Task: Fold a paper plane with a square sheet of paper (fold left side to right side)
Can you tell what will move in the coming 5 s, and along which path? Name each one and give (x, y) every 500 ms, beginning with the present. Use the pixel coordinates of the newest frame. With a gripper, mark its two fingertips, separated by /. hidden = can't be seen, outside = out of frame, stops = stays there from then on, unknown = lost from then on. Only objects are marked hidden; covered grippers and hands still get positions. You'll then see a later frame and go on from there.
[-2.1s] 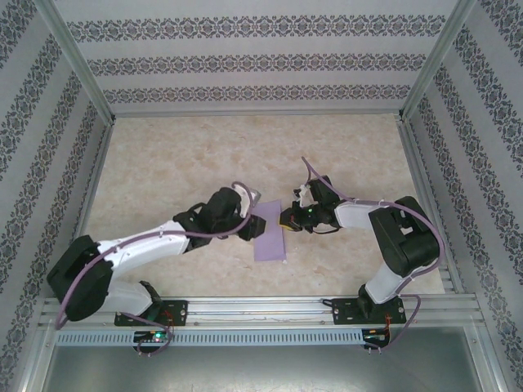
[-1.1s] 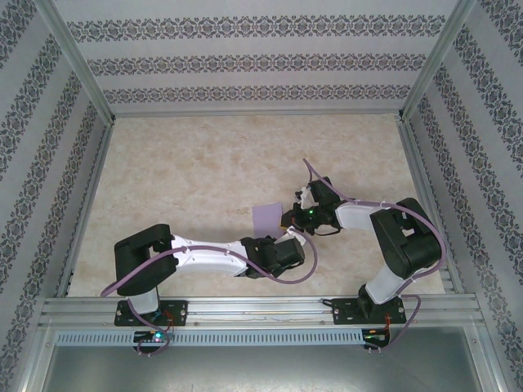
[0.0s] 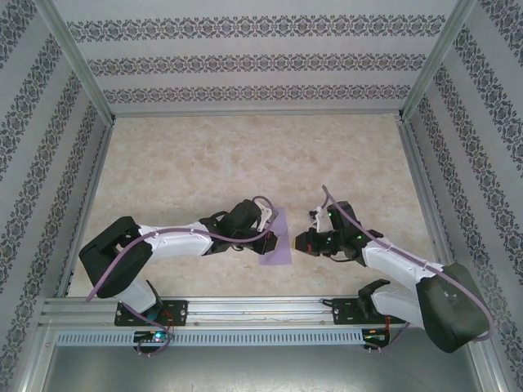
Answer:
robot's left gripper: (276, 243)/(276, 243) (275, 245)/(275, 245) (274, 244)/(274, 244) (273, 245)/(273, 245) (270, 243)/(270, 243) (270, 245)/(270, 245) (268, 245)/(268, 245) (267, 242)/(267, 242) (264, 242)/(264, 242) stops
robot's right gripper: (293, 246)/(293, 246) (288, 259)/(288, 259) (281, 254)/(281, 254) stops

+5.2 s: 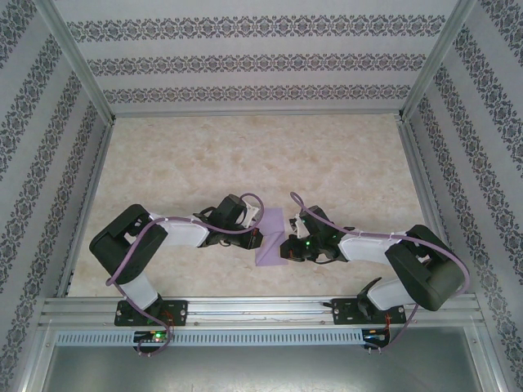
robot's left gripper: (262, 241)/(262, 241) (263, 241)/(263, 241) (263, 241)/(263, 241) (263, 241)/(263, 241) (263, 240)/(263, 240) (263, 240)/(264, 240) (257, 229)/(259, 230) (264, 253)/(264, 253) (264, 257)/(264, 257) stops
robot's right gripper: (280, 255)/(280, 255) (280, 255)/(280, 255) (276, 246)/(276, 246) (267, 244)/(267, 244) (268, 247)/(268, 247) stops

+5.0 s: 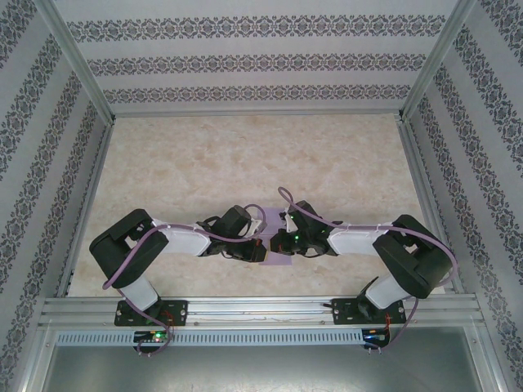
robot's left gripper: (265, 258)/(265, 258) (265, 258)/(265, 258) (265, 257)/(265, 257) (266, 256)/(266, 256) (266, 256)/(266, 256) (273, 246)/(273, 246) (272, 252)/(272, 252) (266, 260)/(266, 260) (258, 264)/(258, 264) (239, 229)/(250, 232) (248, 236)/(259, 238)
robot's right gripper: (270, 248)/(270, 248) (276, 243)/(276, 243) (289, 234)/(289, 234) (282, 230)/(282, 230) (277, 240)/(277, 240) (276, 240)/(276, 240) (275, 240)/(275, 240) (275, 240)/(275, 240) (275, 240)/(275, 240) (275, 220)/(285, 222) (297, 222)/(312, 227)

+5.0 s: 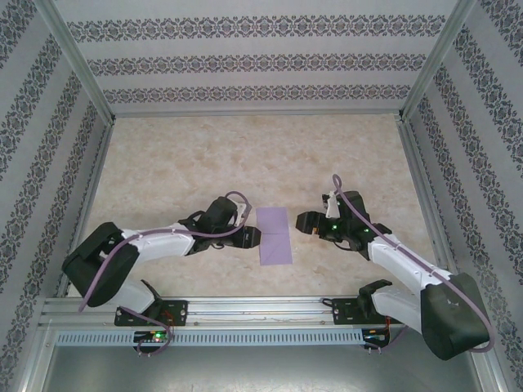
purple paper: (274, 236) (273, 234) (273, 232) (274, 231) (277, 222) (284, 199) (292, 176) (296, 163) (286, 166) (284, 168) (269, 188)
robot's left gripper: (249, 236)/(260, 238) (264, 237)/(265, 237) (263, 229)/(263, 229) (261, 229)/(261, 229) (259, 227)/(262, 228) (236, 209)/(251, 213) (243, 201)/(254, 205) (260, 187)/(267, 192) (268, 184)/(272, 187) (271, 186)/(271, 186) (260, 202)/(260, 202)
robot's right gripper: (297, 223)/(312, 228) (296, 230)/(310, 235) (285, 232)/(297, 237) (272, 224)/(281, 228) (270, 226)/(275, 228) (274, 215)/(274, 215) (297, 178)/(297, 178) (302, 165)/(302, 165) (291, 168)/(291, 168) (290, 169)/(290, 168) (312, 183)/(324, 183)

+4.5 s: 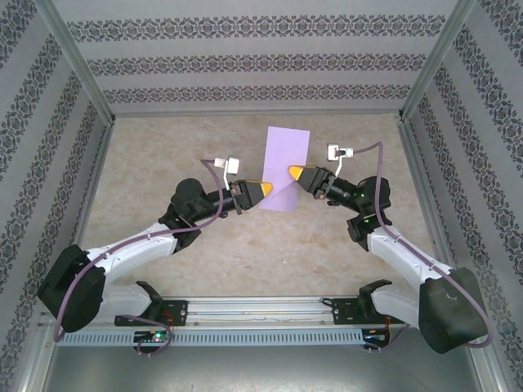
purple paper: (284, 168) (269, 188) (247, 215) (250, 223) (259, 227) stops
robot's left gripper: (271, 185)/(271, 186) (261, 201)/(261, 201) (232, 232)/(232, 232) (246, 241)/(247, 241) (269, 233)/(281, 234) (253, 211)/(266, 210) (226, 215)/(238, 213) (226, 219)/(237, 218) (239, 226)/(248, 224) (242, 234)/(251, 232) (245, 235)/(252, 233)
robot's right gripper: (290, 169)/(290, 168) (312, 182)/(323, 182) (336, 203)/(362, 209) (337, 205)/(363, 212) (327, 206)/(350, 213) (302, 217)/(311, 221) (272, 228)/(272, 228) stops

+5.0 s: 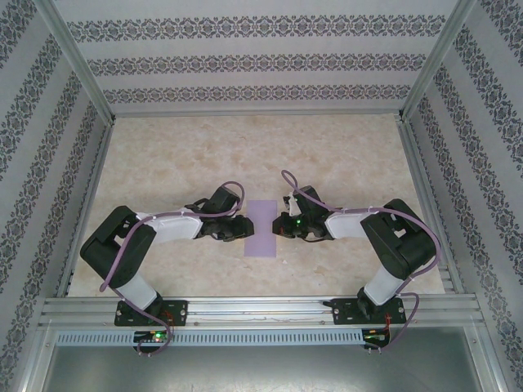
robot's left gripper: (245, 235)/(252, 233) (245, 235)/(254, 232) (246, 234)/(255, 231) (250, 233)/(260, 230) (251, 224)/(261, 220) (255, 224)/(255, 224) (252, 226)/(252, 226) (251, 227)/(251, 227) (251, 227)/(251, 227) (249, 227)/(252, 226) (234, 223)/(242, 220)
robot's right gripper: (273, 230)/(273, 230) (273, 230)/(273, 230) (273, 230)/(273, 230) (273, 230)/(273, 230) (273, 230)/(273, 230) (273, 230)/(273, 230) (274, 226)/(282, 224) (262, 274)/(273, 257) (245, 261)/(257, 243) (250, 252)/(251, 250) (259, 253)/(259, 253)

